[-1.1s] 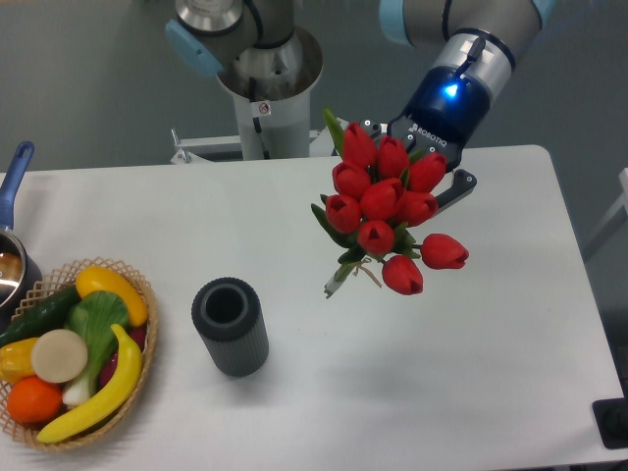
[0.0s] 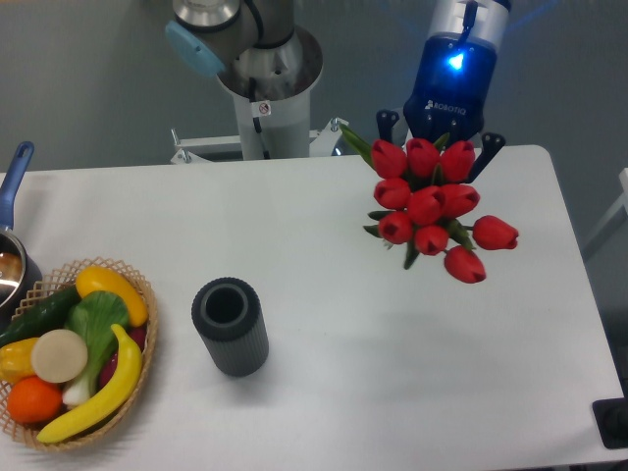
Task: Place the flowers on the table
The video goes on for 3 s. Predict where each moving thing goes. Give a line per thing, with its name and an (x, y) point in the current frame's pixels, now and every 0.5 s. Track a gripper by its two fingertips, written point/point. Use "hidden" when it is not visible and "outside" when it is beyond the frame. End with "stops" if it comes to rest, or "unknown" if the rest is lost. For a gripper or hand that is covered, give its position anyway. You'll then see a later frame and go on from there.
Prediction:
red tulip bouquet: (431, 204) (437, 232) (433, 270) (423, 308) (419, 329) (409, 340) (395, 349)
dark gray ribbed vase: (231, 326) (231, 326) (231, 326) (231, 326) (229, 328) (219, 340) (213, 350)
gripper: (435, 213)/(402, 206) (448, 222)/(419, 218) (449, 255)/(423, 251) (439, 291)/(416, 284) (441, 309)/(420, 300) (430, 318)/(410, 309) (433, 324)/(403, 310)

